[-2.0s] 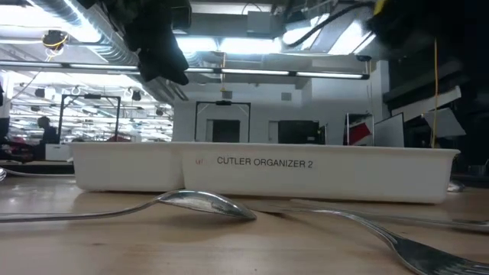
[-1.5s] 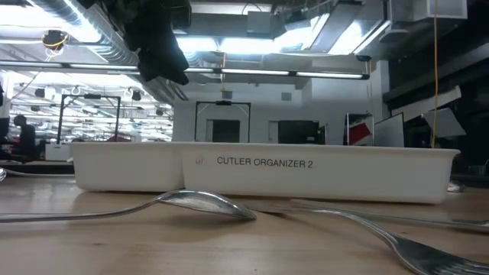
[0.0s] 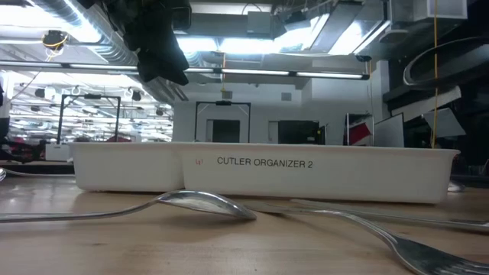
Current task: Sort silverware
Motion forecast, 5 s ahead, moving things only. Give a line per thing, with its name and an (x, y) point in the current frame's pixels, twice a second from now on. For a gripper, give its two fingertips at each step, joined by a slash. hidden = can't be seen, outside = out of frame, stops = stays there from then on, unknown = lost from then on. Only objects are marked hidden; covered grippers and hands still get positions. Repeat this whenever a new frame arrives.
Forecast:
silver spoon: hidden hidden (424, 82) (342, 101) (298, 129) hidden hidden hidden hidden hidden hidden
robot's left gripper: (187, 82)/(187, 70) (187, 83)/(187, 70) (172, 66)/(167, 45) (187, 1)/outside (191, 17)/outside (188, 88)/(187, 54) (161, 159)/(151, 138) (160, 178)/(141, 167) (148, 177)/(122, 167) (143, 178)/(119, 170) (171, 229)/(153, 236)
robot's right gripper: outside outside outside (332, 106)/(332, 107) (297, 131)/(297, 131) (294, 162)/(293, 163) (297, 169)/(296, 171) (281, 117)/(282, 123) (259, 19)/(260, 29) outside outside

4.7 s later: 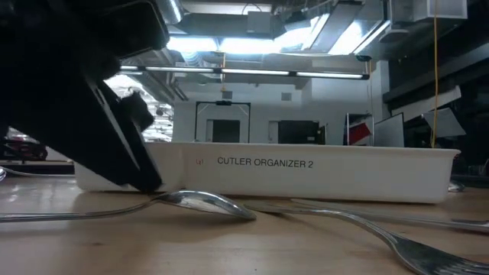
silver spoon: (126, 209) (137, 212) (182, 145) (235, 60) (268, 80) (280, 117) (284, 137) hidden hidden hidden hidden
robot's left gripper: (162, 187)/(142, 179) (163, 245)/(148, 256) (173, 204)/(172, 204) (263, 29)/(263, 29) (288, 73)/(288, 73) (294, 113)/(294, 113) (289, 136)/(289, 136) (289, 134)/(289, 135) (260, 86)/(259, 81) (211, 54)/(208, 46) (78, 62)/(73, 45)
robot's right gripper: outside outside outside outside outside outside outside outside outside/(415, 22) (439, 69)/(435, 91) (446, 93)/(441, 111)

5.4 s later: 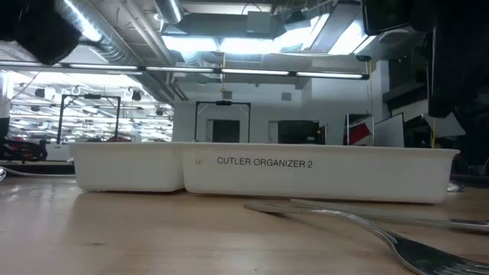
silver spoon: (2, 174) (2, 174) (4, 175) (14, 164) (140, 88) (244, 33) (258, 61) (272, 90) (278, 102) (277, 103) hidden
robot's left gripper: outside outside outside outside (140, 37)/(140, 36) (252, 34)/(252, 33) (268, 89)/(268, 89) (275, 115)/(275, 115) (276, 113)/(276, 113) (272, 121)/(272, 121) (260, 140)/(261, 139)
robot's right gripper: (446, 94)/(441, 111) (449, 96)/(444, 113) (465, 100)/(458, 116) (487, 63)/(482, 86) (443, 55)/(445, 68) (444, 65)/(447, 73) (479, 80)/outside (467, 80)/(483, 81) (438, 83)/(456, 85) (421, 89)/(438, 90) (420, 89)/(437, 90)

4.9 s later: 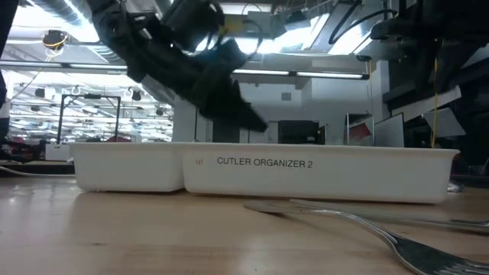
robot's left gripper: (264, 133)/(265, 132) (267, 116)/(269, 113) (280, 95)/(278, 94) (274, 59)/(274, 47) (207, 27)/(202, 12) (192, 24)/(187, 10) (190, 28)/(185, 14) (190, 28)/(185, 14) (181, 31)/(177, 17) (60, 104)/(63, 99) (41, 161)/(45, 159)
robot's right gripper: (420, 89)/(437, 90) (419, 89)/(436, 90) (408, 88)/(425, 90) (345, 75)/(356, 83) (322, 120)/(330, 125) (318, 148)/(326, 152) (316, 158)/(322, 160) (311, 157)/(312, 157) (309, 122)/(309, 123) (310, 55)/(311, 56) (314, 15)/(315, 16)

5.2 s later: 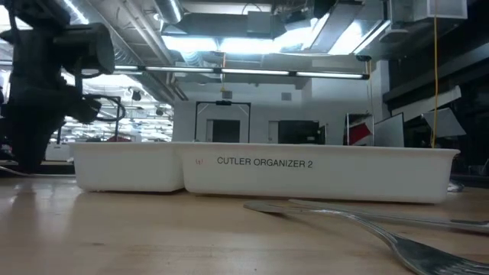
silver fork: (29, 173) (29, 174) (60, 109) (134, 100) (217, 109) (291, 119) (326, 136) (353, 150) (353, 150) (353, 150) hidden
robot's left gripper: (29, 174)/(33, 173) (18, 187)/(19, 186) (44, 125)/(44, 124) (233, 33)/(233, 32) (266, 111)/(266, 110) (280, 133)/(280, 129) (286, 124)/(288, 117) (292, 108)/(289, 103) (290, 79)/(289, 69) (276, 85)/(275, 76) (270, 95)/(268, 86)
robot's right gripper: (319, 14)/(319, 15) (326, 5)/(326, 7) outside (364, 23)/(365, 23) (429, 64)/(431, 64) (486, 84)/(487, 85) outside outside (459, 114)/(463, 117) (387, 147)/(391, 149) (406, 121)/(410, 123)

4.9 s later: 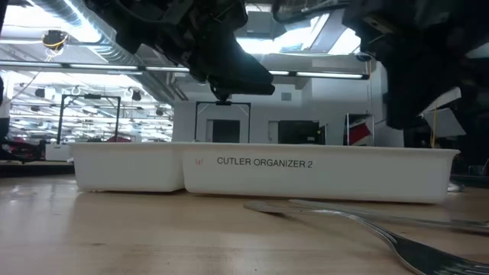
silver fork: hidden hidden hidden hidden hidden hidden (384, 20) (308, 18) (276, 17) (258, 10) (254, 12)
robot's left gripper: (273, 90)/(272, 81) (260, 92)/(254, 79) (254, 85)/(246, 69) (254, 85)/(246, 69) (250, 67)/(243, 48) (233, 10)/outside outside outside (251, 14)/outside (250, 23)/(253, 9) (249, 37)/(252, 30)
robot's right gripper: (390, 124)/(394, 125) (481, 97)/(485, 99) outside outside outside outside (369, 11)/(369, 12) (298, 18)/(299, 19) (279, 4)/(279, 4) outside outside

